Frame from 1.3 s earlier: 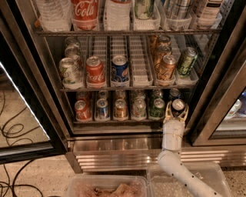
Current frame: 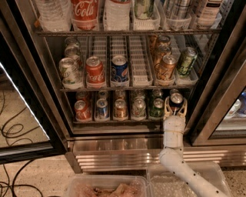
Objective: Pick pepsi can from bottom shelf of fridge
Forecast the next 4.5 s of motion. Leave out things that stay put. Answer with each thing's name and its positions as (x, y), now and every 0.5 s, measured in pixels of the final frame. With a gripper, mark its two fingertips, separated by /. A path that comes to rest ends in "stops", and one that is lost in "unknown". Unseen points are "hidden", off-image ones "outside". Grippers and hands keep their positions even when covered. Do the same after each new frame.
blue Pepsi can: (176, 103) (177, 105) (180, 113) (177, 113) (175, 118) (172, 125) (169, 130) (167, 133) (166, 139) (165, 149)
blue Pepsi can: (173, 98) (173, 100) (175, 107) stops
robot gripper: (168, 97)/(185, 99) (169, 100)/(186, 100) (170, 110)/(188, 107) (168, 110)/(185, 107) (165, 116)/(182, 110) (163, 126)/(178, 116) (160, 133)/(174, 120) (158, 139)/(170, 123) (156, 145)/(168, 127) (157, 159)/(167, 137)

